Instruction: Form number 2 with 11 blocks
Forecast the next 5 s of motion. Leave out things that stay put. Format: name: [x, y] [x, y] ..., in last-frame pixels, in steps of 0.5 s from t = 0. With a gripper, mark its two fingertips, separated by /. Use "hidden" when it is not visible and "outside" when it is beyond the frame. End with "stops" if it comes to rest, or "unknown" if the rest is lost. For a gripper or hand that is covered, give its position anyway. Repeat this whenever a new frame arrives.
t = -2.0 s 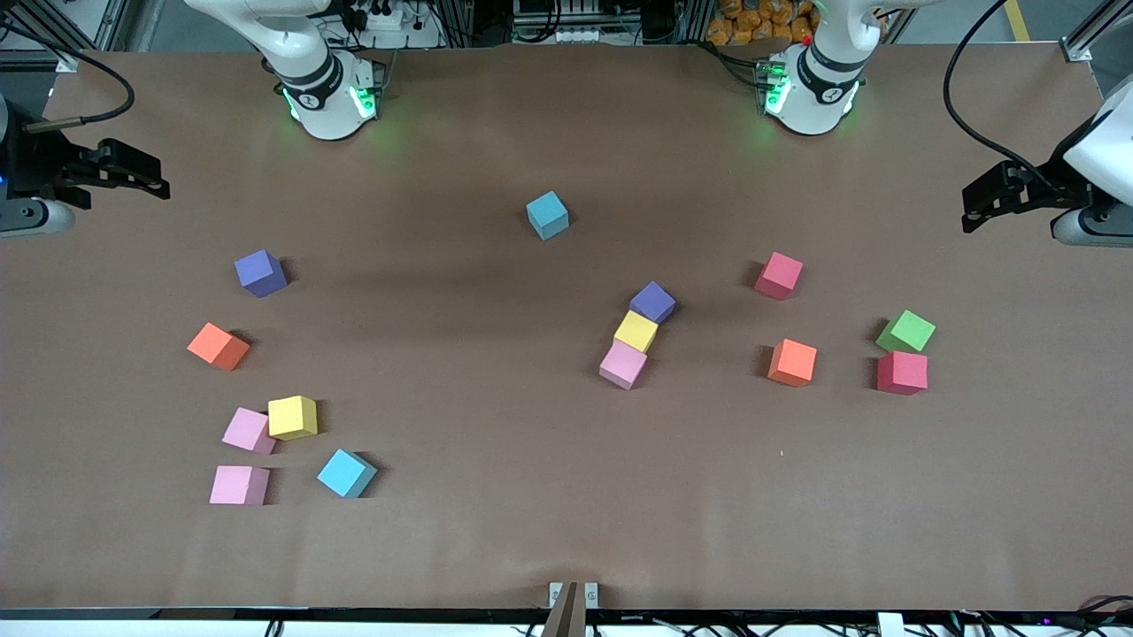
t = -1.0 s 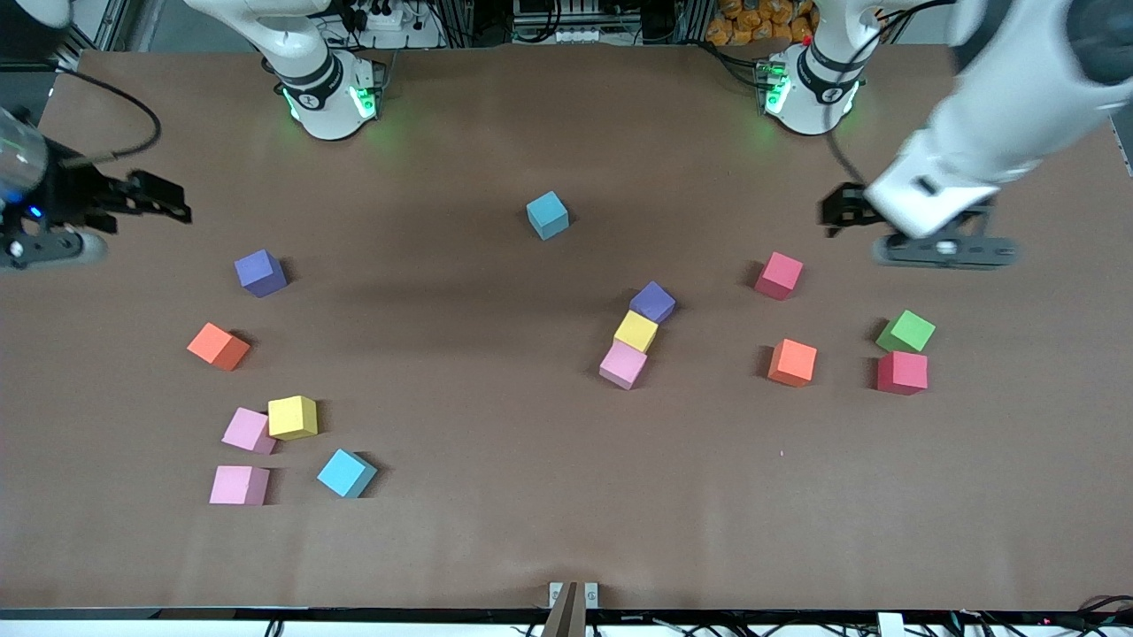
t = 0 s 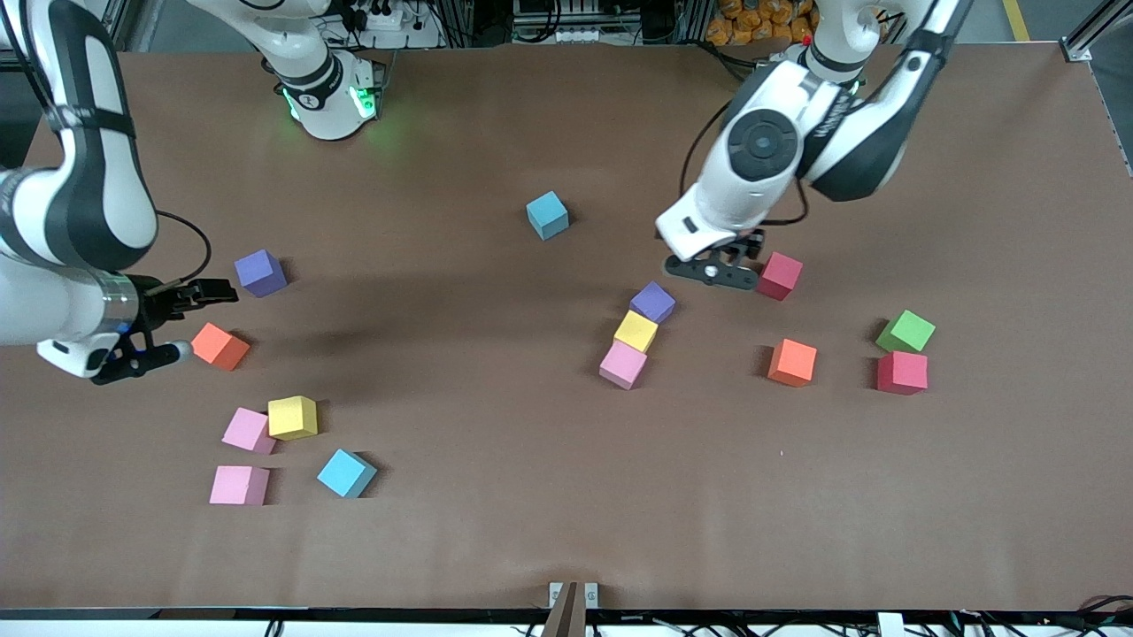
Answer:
light blue cube: [547, 214] [547, 214] hidden hidden hidden hidden hidden hidden [549, 211] [549, 195] [550, 191]
purple cube: [260, 273] [260, 273] [260, 273] [260, 273] [260, 273] [260, 273] [260, 273] [261, 275] [262, 278] [273, 285] [315, 288]
robot's left gripper: [673, 246]/[727, 256] [587, 226]/[636, 218] [546, 222]/[586, 200] [528, 221]/[567, 199] [526, 222]/[562, 200] [533, 222]/[568, 200] [528, 228]/[561, 207] [531, 223]/[556, 212] [530, 213]/[557, 210] [531, 187]/[558, 185] [535, 178]/[566, 176]
robot's right gripper: [184, 312]/[234, 295] [206, 320]/[249, 300] [218, 311]/[257, 291] [221, 294]/[257, 273] [229, 276]/[265, 255] [236, 270]/[272, 251] [238, 270]/[273, 251] [240, 276]/[274, 258] [248, 275]/[272, 263] [249, 286]/[272, 273] [276, 299]/[299, 285]

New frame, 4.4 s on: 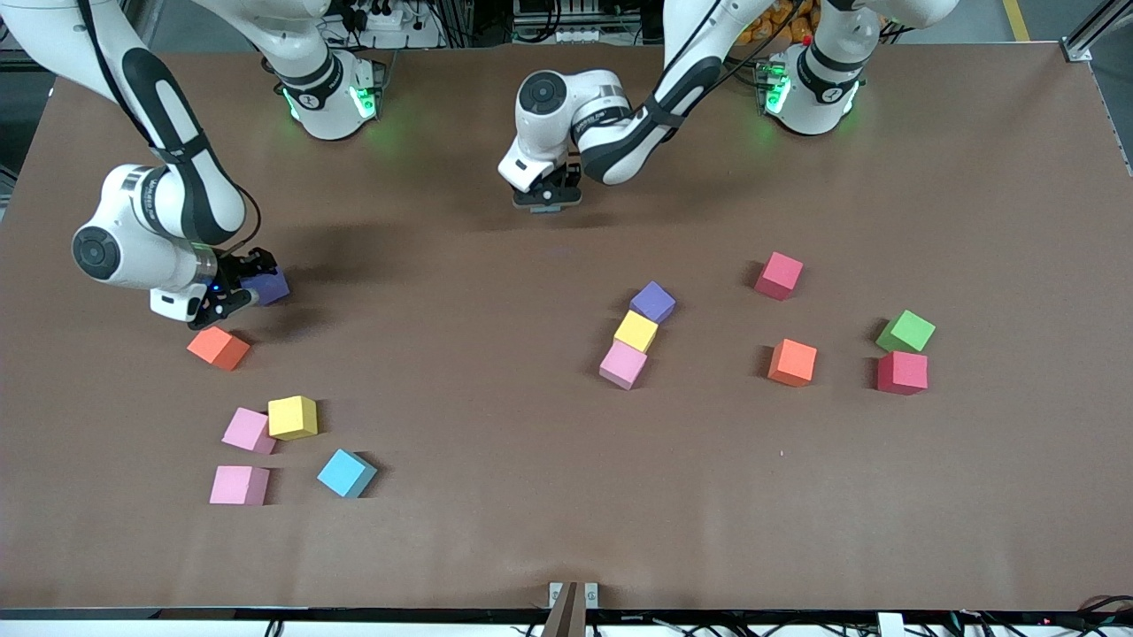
purple cube: [264, 285] [306, 287] [347, 290] [394, 287] [460, 257] [503, 223] [503, 200] [513, 187] stops
robot's left gripper: [529, 195]/[556, 193] [535, 179]/[563, 177] [532, 178]/[572, 175] [517, 181]/[562, 177] [585, 229]/[631, 211] [658, 265]/[709, 265] [673, 272]/[721, 288] [647, 281]/[689, 303] [639, 283]/[680, 307] [635, 284]/[673, 309] [644, 294]/[667, 310]
robot's right gripper: [249, 282]/[272, 269] [266, 299]/[289, 285] [318, 298]/[340, 282] [378, 288]/[397, 267] [441, 267]/[453, 240] [491, 229]/[495, 202] [496, 208]/[497, 182] [505, 193]/[507, 168] stops

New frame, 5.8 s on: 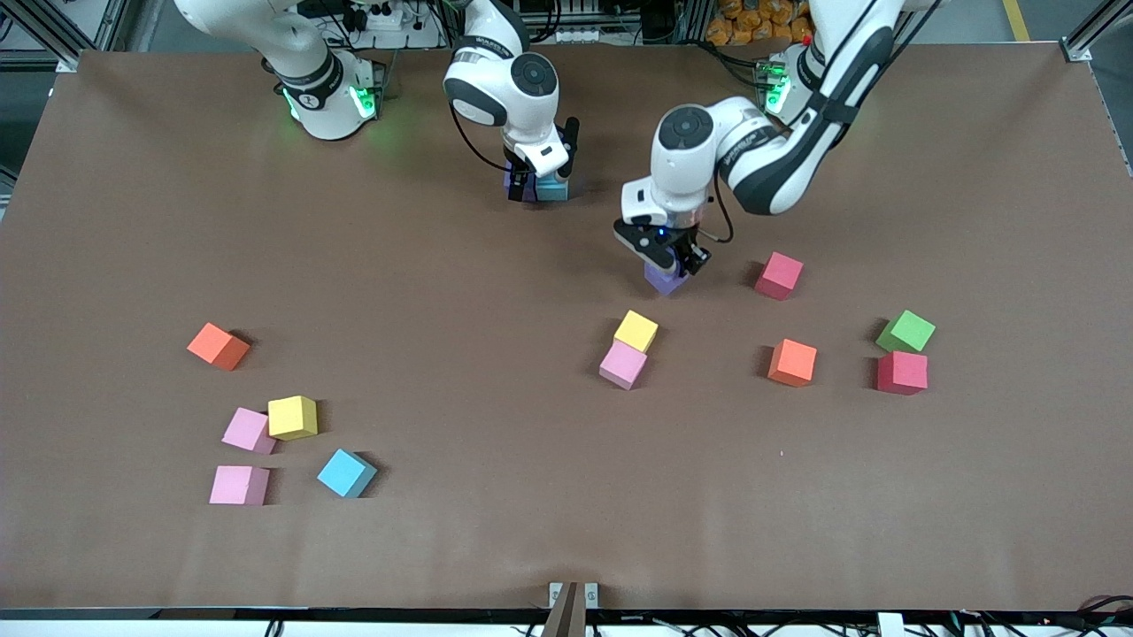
purple cube: [666, 273] [648, 243] [631, 229] [614, 214] [598, 200] [591, 189] [587, 184] [582, 180] stops
light blue cube: [347, 472] [347, 472] [347, 472] [347, 472] [347, 472] [347, 472] [347, 472] [347, 472] [347, 474] [348, 477] [378, 456]
robot's left gripper: [660, 257]/[682, 273] [645, 227]/[664, 245] [637, 213]/[650, 233] [617, 200]/[627, 221] [596, 185]/[604, 206] [595, 178]/[600, 199] [592, 169]/[596, 190] [587, 166]/[590, 187] [582, 163]/[585, 192] [579, 162]/[583, 199] [570, 172]/[588, 207]
robot's right gripper: [515, 196]/[523, 159] [511, 199]/[519, 161] [480, 218]/[496, 177] [409, 287]/[438, 246] [337, 390]/[372, 348] [339, 451]/[373, 409] [327, 488]/[357, 442] [316, 496]/[348, 453] [317, 503]/[351, 461] [327, 502]/[362, 461] [343, 494]/[364, 468]

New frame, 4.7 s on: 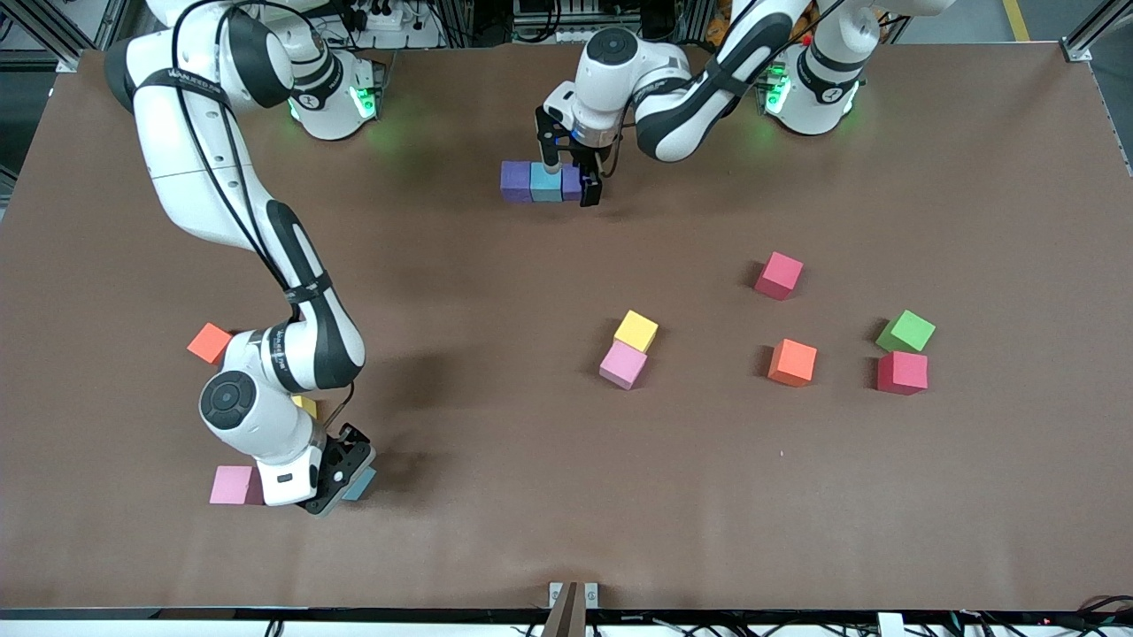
light blue cube: [349, 478] [392, 445] [436, 412] [483, 371] [542, 296] [577, 240] [571, 234] [573, 222] [575, 217] stops
robot's left gripper: [576, 166]/[584, 203] [572, 184]/[599, 218] [622, 240]/[670, 264] [697, 305]/[746, 329] [698, 314]/[746, 340] [718, 321]/[766, 345] [668, 313]/[711, 337] [622, 303]/[664, 326] [618, 316]/[660, 340] [618, 321]/[657, 345] [626, 328]/[652, 344]
robot's right gripper: [330, 500]/[361, 463] [357, 489]/[377, 463] [403, 452]/[427, 431] [474, 373]/[503, 360] [533, 295]/[561, 288] [562, 242]/[589, 240] [557, 236]/[583, 236] [561, 224]/[587, 225] [563, 217]/[588, 218] stops

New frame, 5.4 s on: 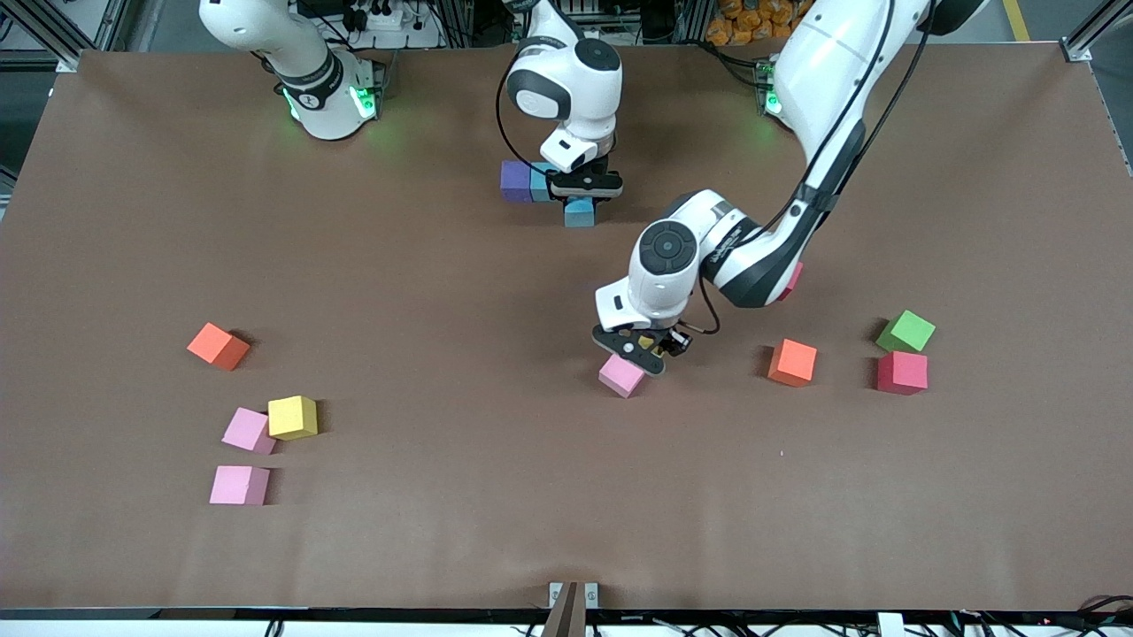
yellow cube: [641, 338] [687, 330] [727, 316] [701, 293] [700, 288] [708, 290] [706, 288] [706, 288] [699, 286] [661, 272] [602, 263]
robot's left gripper: [635, 336]/[659, 350] [671, 327]/[699, 339] [705, 308]/[738, 313] [667, 279]/[698, 280] [675, 275]/[706, 273] [680, 276]/[711, 274] [677, 274]/[708, 272] [677, 273]/[708, 271] [673, 270]/[703, 267] [633, 258]/[663, 258] [580, 255]/[608, 258]
robot's right gripper: [567, 210]/[591, 211] [565, 210]/[592, 211] [553, 216]/[596, 218] [548, 215]/[591, 217] [551, 209]/[594, 211] [551, 209]/[594, 210] [551, 210]/[593, 210] [557, 216]/[601, 220] [512, 277]/[559, 271] [404, 355]/[451, 331] [286, 395]/[331, 361]

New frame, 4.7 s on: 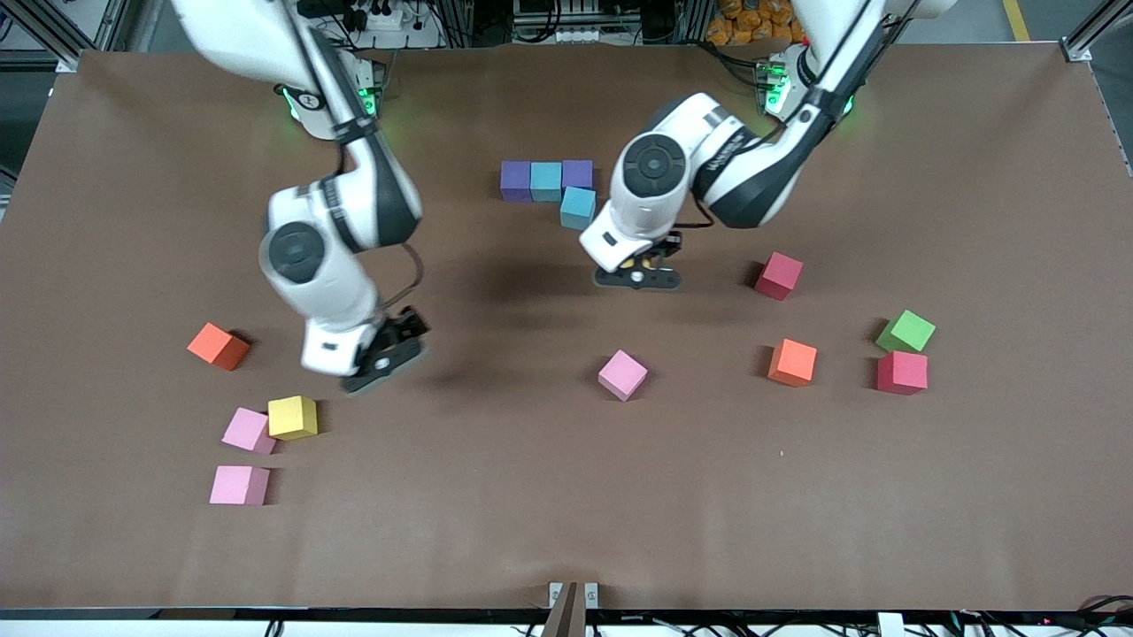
yellow cube: [641, 269] [586, 259] [580, 250] [582, 244] [581, 243] [581, 242] [580, 241] stops
orange cube: [218, 347] hidden [218, 347] [218, 347] [218, 347] [218, 347] [221, 350] [231, 355] [273, 347] [326, 340] [332, 341]
robot's left gripper: [615, 255]/[644, 256] [566, 251]/[592, 254] [556, 240]/[582, 241] [566, 236]/[591, 236] [565, 235]/[590, 234] [565, 235]/[590, 234] [566, 234]/[591, 233] [564, 232]/[589, 231] [564, 236]/[589, 234] [558, 235]/[583, 232] [557, 228]/[582, 226]
robot's right gripper: [366, 374]/[413, 346] [246, 394]/[286, 356] [207, 373]/[232, 329] [198, 367]/[219, 322] [203, 365]/[224, 323] [207, 363]/[229, 323] [215, 359]/[230, 333] [223, 367]/[235, 340] [268, 359]/[277, 330] [322, 352]/[330, 323] [326, 352]/[335, 324]

